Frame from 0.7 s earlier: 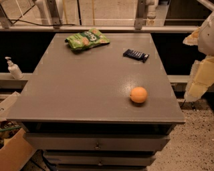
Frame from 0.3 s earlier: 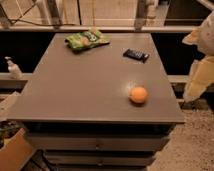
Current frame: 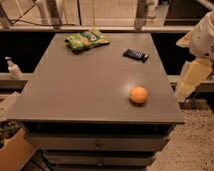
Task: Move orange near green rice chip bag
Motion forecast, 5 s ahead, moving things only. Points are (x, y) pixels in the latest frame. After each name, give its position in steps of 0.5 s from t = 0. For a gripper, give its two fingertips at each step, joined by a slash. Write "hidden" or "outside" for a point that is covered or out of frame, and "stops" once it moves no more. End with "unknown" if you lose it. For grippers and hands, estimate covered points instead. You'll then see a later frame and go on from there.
orange: (139, 95) (139, 95) (139, 95) (139, 95) (139, 95) (139, 95) (139, 93) (138, 87) (138, 86) (137, 85) (130, 73)
robot gripper: (179, 98)/(177, 44) (165, 97)/(168, 51) (158, 101)/(162, 58) (153, 107)/(159, 67) (147, 111)/(153, 73) (140, 111)/(146, 78) (137, 101)/(139, 86) (136, 95)/(138, 81) (135, 94)/(138, 79) (135, 93)/(137, 79) (128, 80)/(131, 68)

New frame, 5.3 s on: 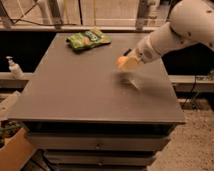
orange: (124, 62) (114, 48) (105, 44) (97, 43) (91, 45) (90, 47) (90, 47) stops
robot gripper: (121, 69)/(124, 57) (112, 54)/(115, 44) (103, 49)/(105, 40) (95, 48)/(97, 39) (88, 49)/(91, 41) (87, 51)/(90, 42) (87, 52)/(90, 43) (87, 53)/(91, 41) (85, 57)/(92, 36) (93, 58)/(102, 37) (104, 57)/(116, 38)

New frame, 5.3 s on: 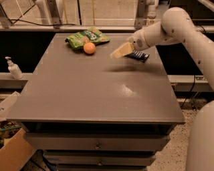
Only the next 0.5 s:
robot gripper: (112, 56)/(126, 39) (123, 58)/(135, 41)

